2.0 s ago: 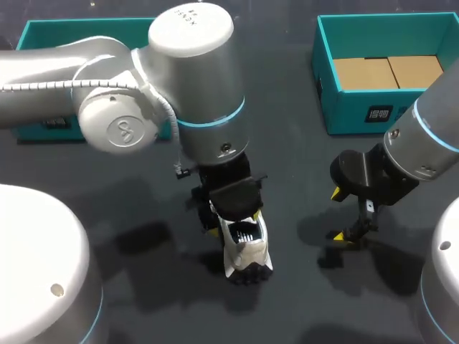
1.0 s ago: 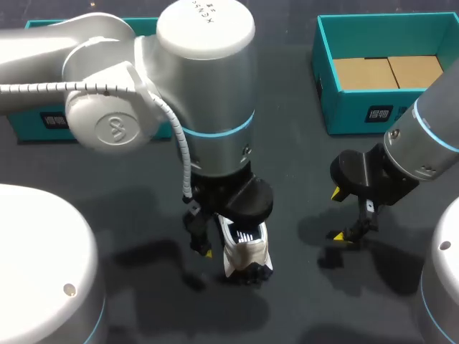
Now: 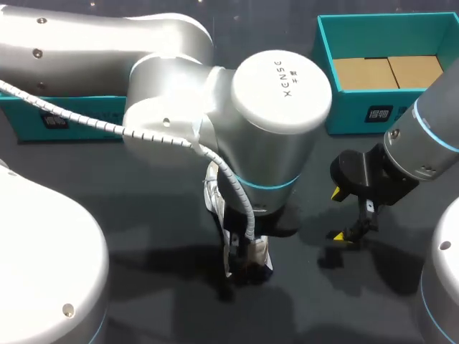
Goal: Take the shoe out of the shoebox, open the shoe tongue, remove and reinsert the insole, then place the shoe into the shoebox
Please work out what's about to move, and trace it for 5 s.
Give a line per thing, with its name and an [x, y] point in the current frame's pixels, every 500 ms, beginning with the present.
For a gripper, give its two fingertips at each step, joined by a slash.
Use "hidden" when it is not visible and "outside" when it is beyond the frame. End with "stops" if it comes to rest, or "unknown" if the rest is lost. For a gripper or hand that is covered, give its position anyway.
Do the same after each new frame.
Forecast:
beige sneaker: [237, 219] [237, 219] [237, 219] [237, 219] [237, 219] [237, 219] [241, 212] [241, 198] [231, 152] [191, 103] [147, 56]
robot's left gripper: [236, 224]/[235, 268] [240, 228]/[244, 269] [248, 243]/[254, 282] [250, 253]/[257, 282] [245, 253]/[251, 282] [247, 257]/[251, 282] [250, 266]/[251, 273] [251, 261]/[252, 268] [235, 213]/[236, 220] [195, 155]/[194, 161] [133, 94]/[132, 98]

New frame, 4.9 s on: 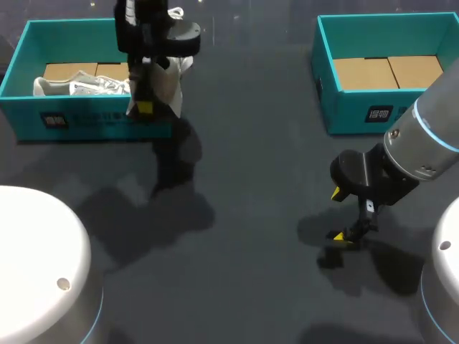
beige sneaker: [159, 63] [99, 30] [90, 21] [67, 6] [57, 0] [63, 0] [72, 1] [77, 3] [77, 27] [77, 36] [89, 43]
robot's left gripper: [147, 106]/[146, 112] [77, 58]/[73, 62] [67, 52]/[64, 55] [42, 28]/[38, 31] [28, 8]/[23, 11] [17, 3]/[10, 5] [13, 6]/[5, 7] [13, 3]/[6, 2] [18, 22]/[11, 21] [20, 30]/[13, 29] [34, 40]/[27, 39]

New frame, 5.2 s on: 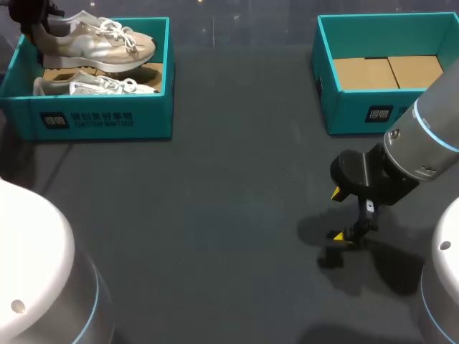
beige sneaker: [94, 45] [100, 52] [105, 57] [107, 61] stops
robot's left gripper: [39, 43]/[32, 42] [48, 51]/[42, 50] [52, 56]/[46, 55] [56, 61]/[50, 60] [60, 64]/[49, 62] [65, 59]/[39, 55] [60, 39]/[26, 36] [42, 33]/[5, 30] [33, 40]/outside [35, 57]/outside [46, 79]/[14, 78]

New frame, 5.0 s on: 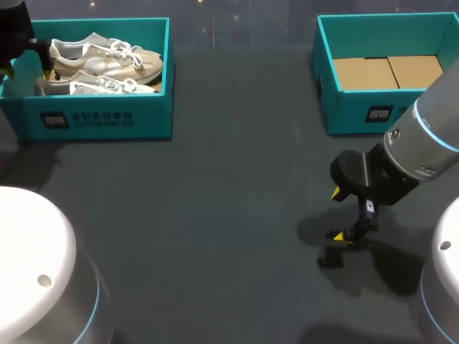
white sneaker with black logo: [96, 97] [96, 97] [96, 97] [96, 97] [96, 97] [95, 92] [90, 81] [84, 68] [76, 44] [72, 32] [87, 54]
robot's left gripper: [46, 79]/[14, 78] [50, 92]/[20, 91] [51, 100]/[26, 98] [52, 106]/[29, 104] [42, 107]/[36, 107] [38, 102]/[32, 101] [32, 92]/[26, 91] [26, 73]/[20, 72] [9, 44]/[2, 44] outside [6, 50]/outside

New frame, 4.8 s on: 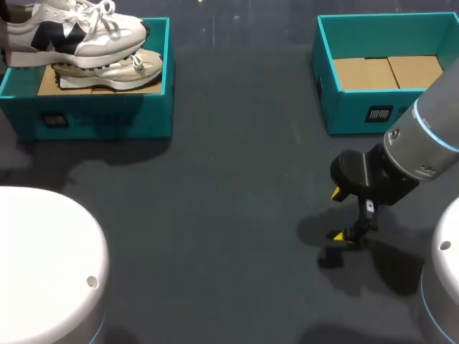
white sneaker with black logo: [74, 34] [108, 84] [149, 136] [157, 141] [191, 160] [217, 185] [239, 206] [247, 216] [252, 221] stops
robot's left gripper: outside [32, 85]/[23, 84] [68, 129]/[60, 128] [74, 135]/[66, 133] [114, 155]/[107, 154] [150, 181]/[142, 180] [169, 195]/[162, 194] [180, 206]/[173, 204] [184, 213]/[177, 211] [187, 215]/[177, 213] [206, 206]/[167, 203]

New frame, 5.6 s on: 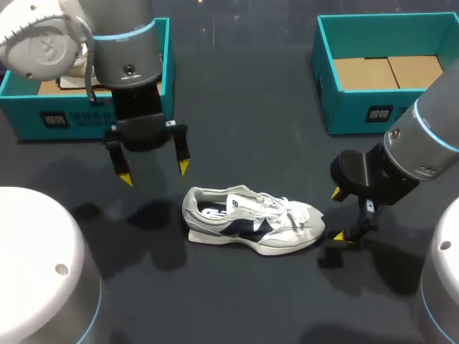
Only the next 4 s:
robot's left gripper: [178, 173]/[134, 183] [153, 155]/[112, 176] [142, 160]/[110, 189] [130, 175]/[110, 208] [125, 180]/[110, 214] [127, 184]/[114, 217] [133, 191]/[123, 223] [140, 198]/[132, 231] [158, 200]/[151, 232]

